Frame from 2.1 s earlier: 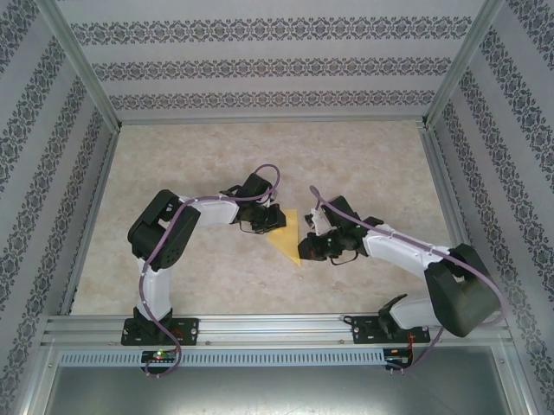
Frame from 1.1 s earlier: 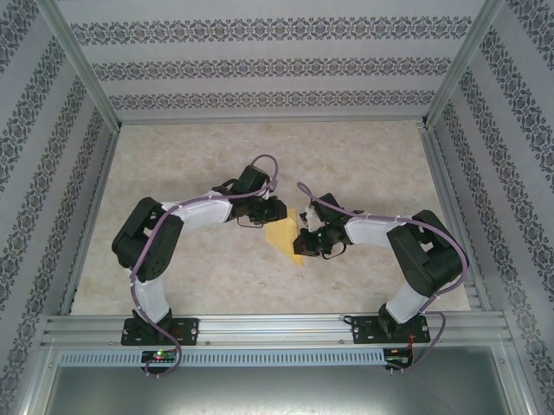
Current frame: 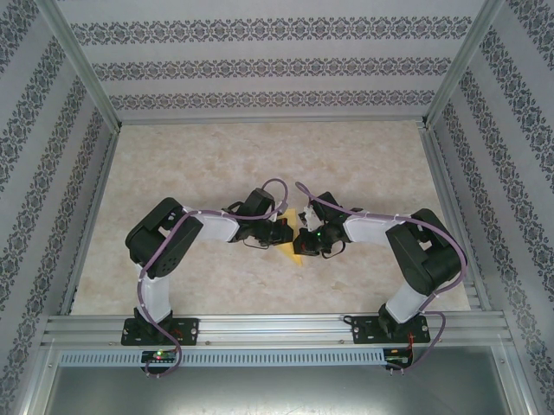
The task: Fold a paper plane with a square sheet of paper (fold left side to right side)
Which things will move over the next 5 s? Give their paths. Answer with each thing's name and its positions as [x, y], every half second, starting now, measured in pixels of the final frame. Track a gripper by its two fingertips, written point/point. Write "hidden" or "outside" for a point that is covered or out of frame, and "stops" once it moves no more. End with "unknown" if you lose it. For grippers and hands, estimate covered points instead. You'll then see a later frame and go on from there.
robot's left gripper: [294, 240]/[294, 240] [293, 239]/[294, 239] [283, 217]/[283, 217] [277, 206]/[277, 206] [261, 194]/[262, 194] [288, 236]/[289, 235] [293, 238]/[293, 238] [287, 232]/[288, 232] [278, 218]/[280, 218] [265, 206]/[275, 204] [268, 228]/[276, 224]
robot's right gripper: [295, 253]/[295, 253] [295, 254]/[295, 254] [295, 254]/[295, 254] [295, 254]/[295, 254] [294, 254]/[294, 254] [295, 254]/[295, 254] [295, 254]/[295, 254] [295, 254]/[295, 254] [294, 253]/[294, 253] [295, 228]/[307, 229] [306, 224]/[320, 226]

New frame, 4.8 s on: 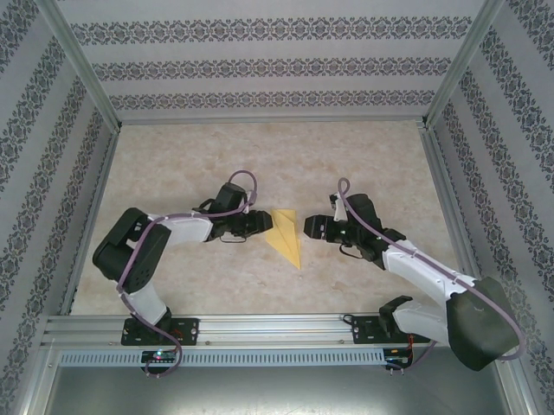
yellow folded paper: [283, 233] [284, 234] [288, 234] [288, 233] [288, 225] [285, 207] [282, 189] [283, 181] [288, 185] [291, 194] [289, 208]
robot's left gripper: [263, 228]/[272, 225] [275, 224]/[282, 221] [285, 215]/[292, 213] [291, 211]/[295, 210] [293, 202]/[294, 201] [276, 154]/[276, 154] [279, 150]/[279, 150] [277, 156]/[278, 156] [250, 162]/[262, 157] [195, 200]/[215, 195] [174, 210]/[198, 203]
robot's right gripper: [305, 225]/[320, 227] [308, 223]/[323, 225] [311, 224]/[325, 227] [311, 228]/[325, 230] [310, 230]/[328, 236] [300, 212]/[306, 220] [284, 206]/[286, 212] [285, 206]/[286, 207] [296, 210]/[296, 210] [309, 204]/[309, 204] [306, 213]/[306, 213]

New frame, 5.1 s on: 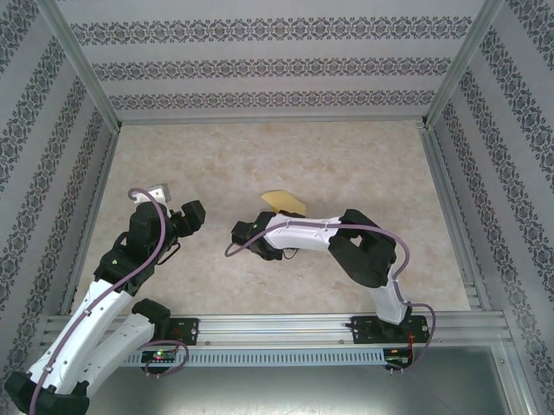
yellow folded paper: [287, 213] [285, 230] [285, 230] [285, 232] [285, 235] [283, 239] [282, 241] [282, 242] [283, 242] [285, 239] [282, 237]
robot's left gripper: [174, 211]/[198, 205] [183, 213]/[207, 207] [231, 226]/[248, 219] [267, 218]/[275, 214] [273, 217]/[274, 217] [271, 221]/[272, 221] [272, 222]/[273, 222] [273, 223]/[273, 223] [271, 220]/[278, 220] [248, 206]/[266, 213] [274, 251]/[293, 265]
robot's right gripper: [303, 218]/[303, 218] [295, 264]/[305, 237] [298, 235]/[324, 226] [298, 225]/[320, 225] [303, 226]/[322, 229] [291, 218]/[301, 221] [287, 223]/[294, 226] [290, 227]/[292, 228] [294, 227]/[294, 227] [299, 225]/[299, 225] [295, 222]/[295, 222]

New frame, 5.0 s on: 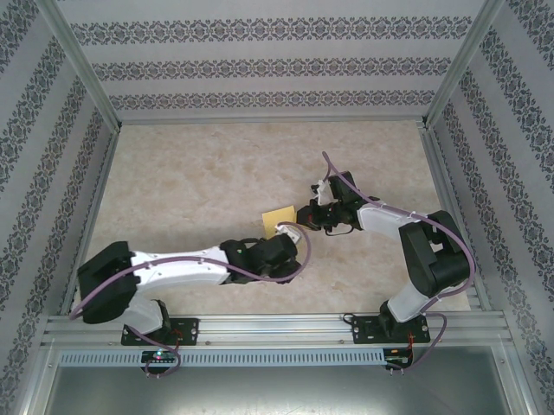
robot's left gripper: [274, 251]/[293, 265] [279, 252]/[293, 262] [280, 256]/[284, 258] [281, 258]/[281, 259] [286, 254]/[287, 254] [292, 251]/[292, 251] [292, 251]/[292, 251] [293, 250]/[294, 250] [292, 250]/[294, 249] [286, 245]/[294, 243] [278, 233]/[286, 230]
robot's right gripper: [295, 222]/[295, 222] [296, 223]/[296, 223] [295, 223]/[295, 223] [300, 210]/[308, 214] [316, 221]/[327, 226] [308, 232]/[320, 236] [300, 235]/[308, 238] [295, 230]/[304, 233] stops

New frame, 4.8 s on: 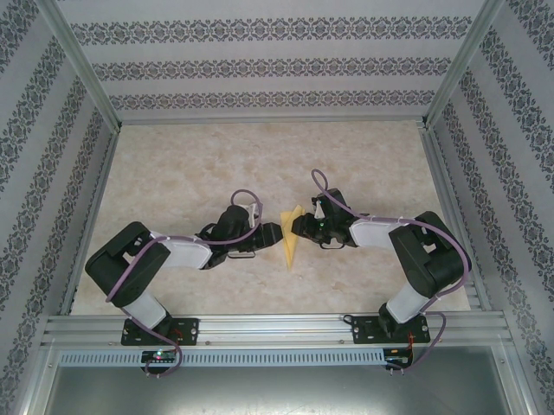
robot's left gripper: [275, 236]/[284, 233] [281, 236]/[288, 233] stops
robot's right gripper: [293, 230]/[301, 233] [293, 230]/[301, 233] [293, 229]/[301, 233] [290, 217]/[304, 222] [288, 218]/[301, 224] [287, 218]/[301, 224] [286, 217]/[300, 223] [286, 218]/[299, 223] [286, 218]/[299, 223] [291, 208]/[302, 212] [288, 220]/[291, 221]

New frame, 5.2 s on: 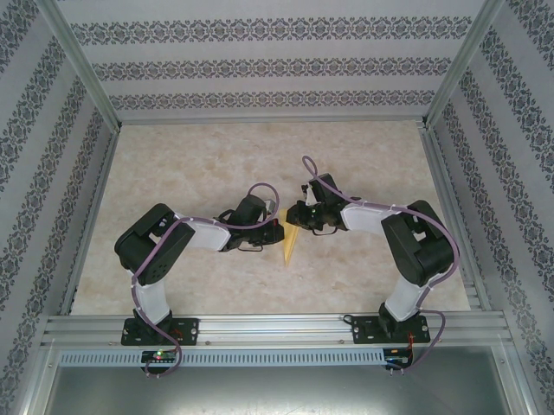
robot's left gripper: [283, 235]/[283, 235] [283, 235]/[283, 235] [282, 235]/[283, 235] [272, 235]/[278, 234] [286, 237]/[289, 237] [293, 243]/[295, 242] [291, 249]/[293, 249] stops
robot's right gripper: [288, 220]/[291, 221] [288, 221]/[291, 222] [289, 224]/[291, 225] [289, 226]/[291, 227] [289, 226]/[290, 226] [289, 226]/[290, 226] [289, 226]/[290, 227] [289, 226]/[291, 226] [293, 224]/[294, 224] [288, 233]/[288, 233] [290, 224]/[290, 225]

